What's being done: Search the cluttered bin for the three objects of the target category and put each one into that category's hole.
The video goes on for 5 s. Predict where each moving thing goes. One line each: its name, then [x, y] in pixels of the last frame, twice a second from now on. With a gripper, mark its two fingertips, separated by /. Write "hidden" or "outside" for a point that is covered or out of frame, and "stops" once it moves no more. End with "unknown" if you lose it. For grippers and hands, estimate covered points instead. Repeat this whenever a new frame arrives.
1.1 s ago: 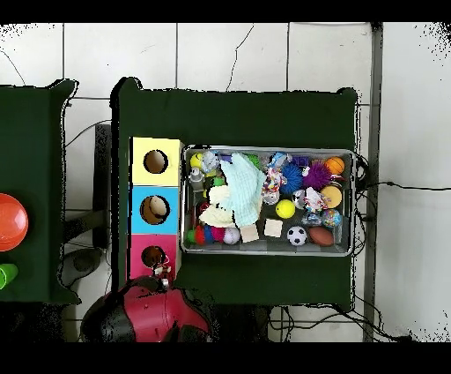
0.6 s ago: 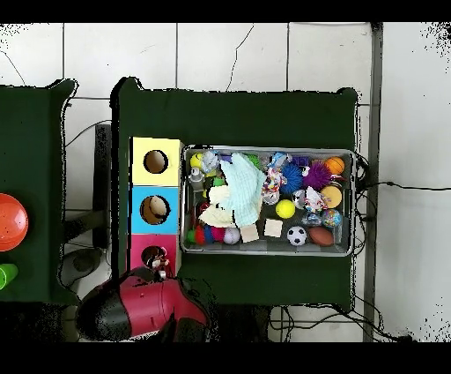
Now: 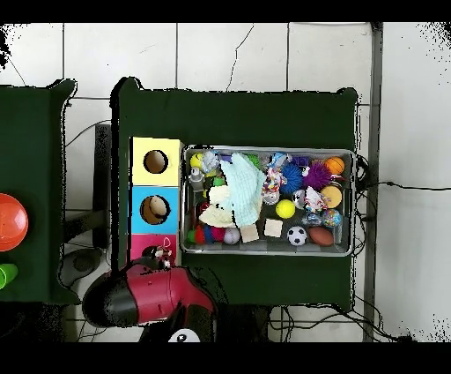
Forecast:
multicolored toy with string loop: [162, 255] [162, 254] [155, 254] [152, 255] [154, 255] [154, 255] [154, 255] [154, 255] [154, 255] [154, 255] hidden
gripper: [162, 255]/[165, 255] [162, 255]/[165, 254] [155, 255]/[158, 255] [148, 255]/[157, 253] [147, 254]/[161, 252] [146, 253]/[160, 251] [144, 254]/[159, 252] [145, 248]/[161, 247] [149, 246]/[159, 245] [154, 245]/[154, 245] [157, 245]/[157, 245]

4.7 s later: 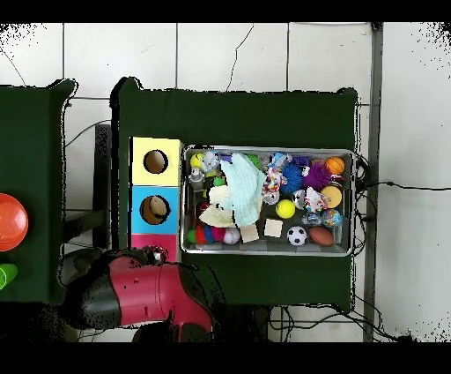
gripper: [154, 245]/[154, 245] [160, 243]/[160, 243] [167, 233]/[167, 233] [167, 231]/[167, 231] [167, 231]/[167, 231] [167, 240]/[167, 240] [163, 259]/[163, 259] [159, 256]/[159, 256] [160, 254]/[160, 254] [162, 252]/[162, 252] [159, 263]/[159, 263]

